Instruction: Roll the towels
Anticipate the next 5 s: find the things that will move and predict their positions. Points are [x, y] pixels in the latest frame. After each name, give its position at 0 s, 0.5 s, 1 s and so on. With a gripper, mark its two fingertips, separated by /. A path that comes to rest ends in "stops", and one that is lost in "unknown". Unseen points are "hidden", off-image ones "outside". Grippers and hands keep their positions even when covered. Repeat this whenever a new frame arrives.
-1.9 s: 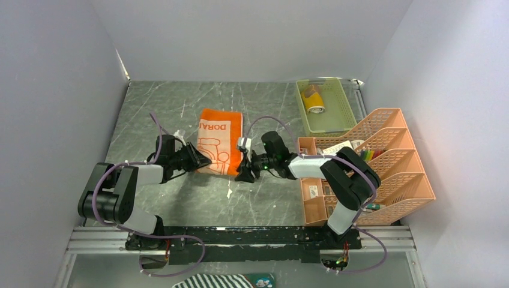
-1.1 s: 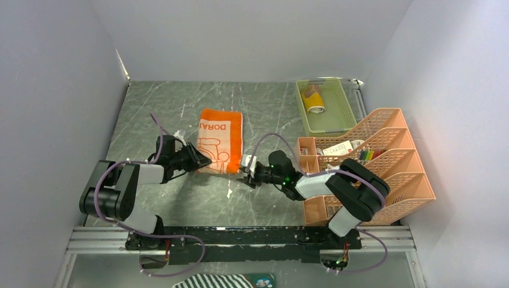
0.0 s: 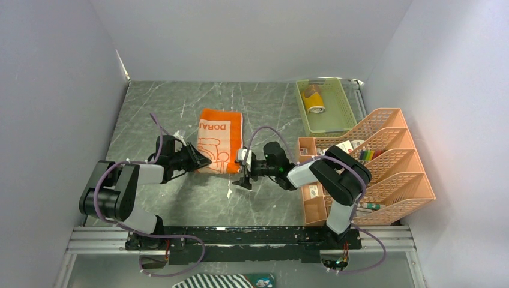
robot's left gripper: [209, 163]/[211, 161] [209, 163]/[211, 161] [209, 163]/[211, 161] [209, 163]/[211, 161] [209, 163]/[211, 162] [209, 163]/[211, 162] [209, 163]/[211, 161] [208, 162]/[210, 160] [192, 136]/[196, 133] [200, 161]/[204, 158] [208, 162]/[210, 161]
robot's right gripper: [232, 182]/[234, 162] [233, 178]/[234, 170] [237, 168]/[237, 167] [238, 169]/[244, 156] [222, 186]/[224, 162] [225, 185]/[224, 162] [224, 179]/[223, 164] [222, 166]/[222, 164] [226, 167]/[226, 166] stops

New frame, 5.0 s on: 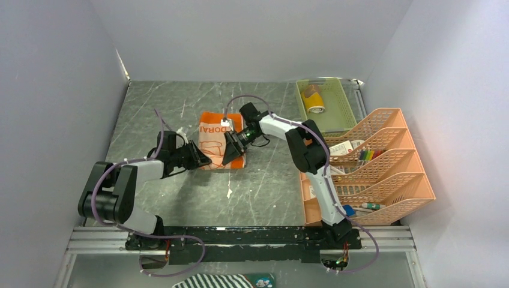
orange and white towel: [221, 141] [222, 138] [222, 138] [222, 138] [222, 139] [221, 146] [219, 157] [220, 155] [220, 153] stops
robot's left gripper: [208, 162]/[211, 160] [208, 155]/[210, 154] [208, 156]/[210, 154] [210, 155]/[212, 154] [210, 156]/[212, 154] [191, 143]/[195, 141] [194, 156]/[198, 154] [197, 160]/[200, 158] [207, 163]/[210, 161] [206, 160]/[209, 158] [207, 156]/[209, 154]
robot's right gripper: [223, 164]/[228, 162] [232, 160]/[242, 145] [217, 174]/[222, 150] [218, 172]/[217, 155] [217, 163]/[217, 161] [218, 174]/[218, 173] [215, 178]/[215, 177] [218, 169]/[218, 169] [216, 162]/[217, 162] [217, 156]/[219, 154] [212, 164]/[217, 140]

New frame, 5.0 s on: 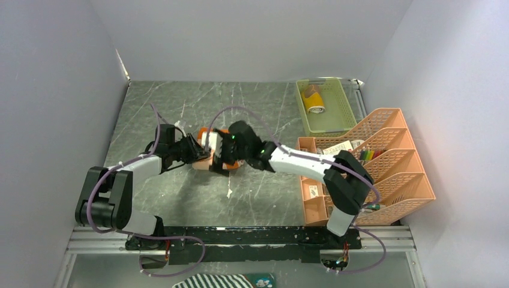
orange and white towel: [217, 150] [217, 148] [216, 149] [213, 159] [209, 163] [207, 160] [207, 156] [209, 155] [211, 151] [236, 124] [282, 82]
robot's left gripper: [207, 155]/[210, 154] [207, 149]/[210, 148] [201, 137]/[206, 135] [188, 138]/[194, 136] [194, 163]/[198, 160] [198, 157]/[202, 153] [198, 150]/[202, 147] [197, 146]/[201, 143] [195, 136]/[199, 133] [159, 114]/[164, 110] [155, 127]/[160, 123]
robot's right gripper: [211, 169]/[214, 144] [217, 173]/[215, 149] [215, 157]/[215, 147] [213, 162]/[213, 158] [204, 164]/[206, 162] [206, 154]/[213, 140] [205, 166]/[208, 141] [203, 171]/[202, 147] [205, 162]/[205, 143] [219, 140]/[221, 132] [284, 78]/[291, 73]

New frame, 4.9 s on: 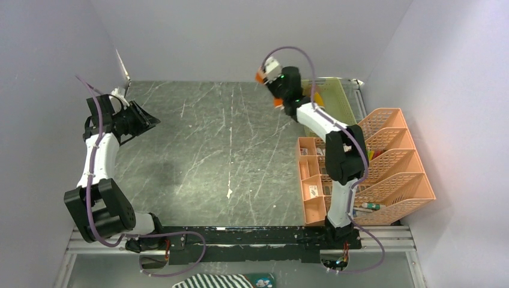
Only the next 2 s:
orange and white towel: [274, 86] [323, 75] [337, 86] [334, 95] [329, 101]
robot's left gripper: [154, 125]/[159, 121] [159, 132]/[163, 128] stops
robot's right gripper: [273, 85]/[279, 80] [325, 74]/[333, 70] [333, 93]/[340, 90] [326, 96]/[337, 92] [325, 67]/[348, 64]

